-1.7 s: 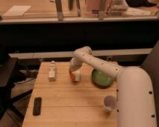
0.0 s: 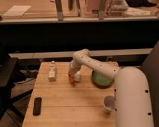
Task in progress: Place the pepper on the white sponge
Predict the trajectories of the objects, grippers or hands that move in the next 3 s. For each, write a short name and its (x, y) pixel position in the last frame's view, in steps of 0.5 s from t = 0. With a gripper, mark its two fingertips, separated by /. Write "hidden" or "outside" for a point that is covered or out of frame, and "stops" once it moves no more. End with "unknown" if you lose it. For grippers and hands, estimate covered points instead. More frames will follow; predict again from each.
robot's right gripper: (69, 75)/(68, 75) (69, 76)/(68, 76) (70, 77)/(67, 76) (73, 77)/(65, 76) (72, 77)/(67, 76) (73, 75)/(72, 75) (76, 76)/(69, 74)

